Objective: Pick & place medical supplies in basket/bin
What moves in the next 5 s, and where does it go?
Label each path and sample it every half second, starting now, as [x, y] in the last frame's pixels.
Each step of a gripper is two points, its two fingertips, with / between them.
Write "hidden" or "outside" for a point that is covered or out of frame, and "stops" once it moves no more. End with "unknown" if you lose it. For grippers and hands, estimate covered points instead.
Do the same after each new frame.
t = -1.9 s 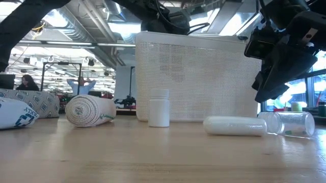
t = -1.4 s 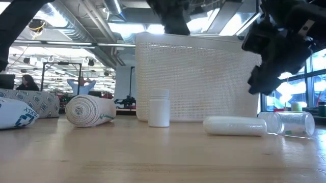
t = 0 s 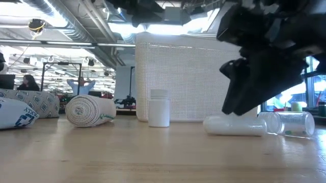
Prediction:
white wrapped gauze roll: [235, 126] [239, 126] [241, 114] hidden [200, 23] hidden hidden hidden hidden hidden hidden
robot's left gripper: [162, 20]/[163, 12] [161, 22]/[162, 14] [161, 22]/[162, 15] [153, 8]/[154, 0] [136, 14]/[137, 7] [135, 23]/[136, 17] [135, 25]/[136, 20] [134, 29]/[135, 24] stops
robot's right gripper: [235, 113]/[225, 112] [236, 137]/[228, 134] [234, 102]/[230, 103] [207, 9]/[206, 12] [202, 16]/[202, 18] [190, 66]/[190, 67] [190, 85]/[191, 87] [191, 86]/[192, 88] [192, 86]/[193, 88] [195, 84]/[196, 87] [186, 38]/[187, 44]

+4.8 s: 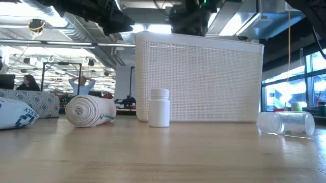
robot's left gripper: [133, 29]/[135, 24] [134, 29]/[135, 23] [139, 11]/[138, 3] outside outside outside [143, 6]/outside [130, 29]/[122, 5] [105, 71]/[118, 59] [88, 100]/[109, 93] [75, 123]/[95, 121]
robot's right gripper: [187, 63]/[189, 68] [211, 3]/[211, 12] outside/[248, 9] [264, 45]/[252, 53] [261, 42]/[248, 48] [263, 46]/[250, 53] [263, 46]/[250, 53] [257, 48]/[246, 54] [251, 51]/[241, 57] [251, 54]/[242, 59] [253, 57]/[243, 60]

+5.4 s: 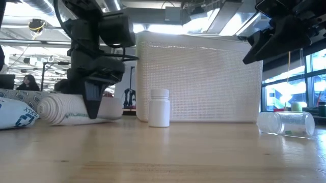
beige elastic bandage roll: [80, 109] [85, 77] [115, 5] [162, 15] hidden hidden hidden hidden hidden hidden hidden
robot's left gripper: [83, 120]/[92, 117] [86, 89]/[91, 86] [125, 9]/[128, 3] [171, 22]/[174, 18] [196, 51]/[198, 48] [195, 68]/[197, 64] [198, 66]/[198, 63] [193, 72]/[192, 71] [193, 81]/[193, 80] stops
robot's right gripper: [254, 59]/[244, 62] [255, 60]/[244, 63] [256, 63]/[247, 66] [259, 67]/[250, 70] stops

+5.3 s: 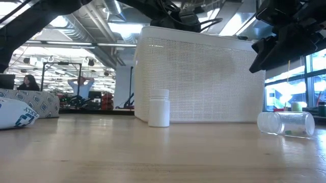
white mesh basket: [199, 77] [199, 76] [199, 76] [200, 75] [200, 75] [200, 75] [200, 75] [195, 78] [177, 81] stops
robot's left gripper: [189, 82]/[188, 80] [192, 81]/[192, 78] [191, 82]/[191, 80] [189, 83]/[188, 79] [196, 34]/[198, 27] [171, 31]/[177, 24] [162, 8]/outside [159, 15]/[165, 4] [156, 17]/[161, 7] [145, 11]/[150, 3] [132, 3]/outside
robot's right gripper: [260, 69]/[251, 72] [260, 69]/[251, 72] [260, 69]/[251, 72] [260, 69]/[251, 72] [260, 68]/[251, 72] [277, 69]/[267, 77] [219, 53]/[212, 55] [176, 68]/[178, 69] [157, 67]/[161, 67] [192, 52]/[190, 57] [276, 66]/[276, 78]

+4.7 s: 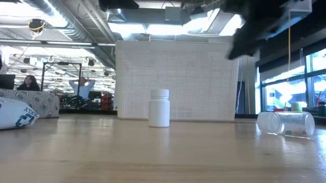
clear plastic bottle: [286, 124] [286, 124] [286, 124] [287, 124] [285, 124] [267, 117] [237, 86] [226, 41] [216, 16] [211, 10] [208, 7]
robot's left gripper: [139, 7]/outside [131, 9]/outside [131, 12]/[131, 1] [131, 12]/[131, 1] [131, 13]/[131, 2] [130, 13]/[131, 3] [130, 14]/[131, 2] [158, 12]/[155, 12] [197, 6]/[187, 6] outside outside
robot's right gripper: [232, 47]/[227, 59] [272, 73]/[274, 83] [266, 107]/[267, 112] [273, 111]/[273, 115] [277, 133]/[276, 134] [248, 123]/[244, 124] [226, 89]/[220, 92] [212, 20]/[207, 40] [209, 4]/[203, 27] outside/[193, 13] outside/[193, 12]

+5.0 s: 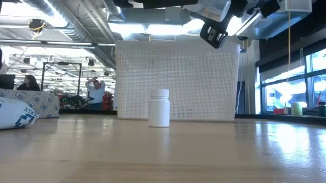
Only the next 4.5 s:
clear plastic bottle: [208, 7] [206, 9] [184, 14] [175, 10] hidden hidden hidden hidden hidden hidden
robot's left gripper: outside [199, 3]/[194, 2] [181, 9]/[179, 10] [165, 18]/[166, 15] [156, 62]/[159, 61] [157, 82]/[159, 81] [155, 95]/[158, 95] [156, 95]/[159, 95] [157, 83]/[161, 83] [162, 31]/[166, 26]
robot's right gripper: outside/[193, 12] outside/[195, 14] [254, 37]/[239, 73] [287, 31]/[261, 69] [267, 46]/[246, 71] [262, 49]/[242, 71] [268, 66]/[247, 84] [270, 70]/[249, 88] [270, 71]/[250, 88] [249, 39]/[223, 61]

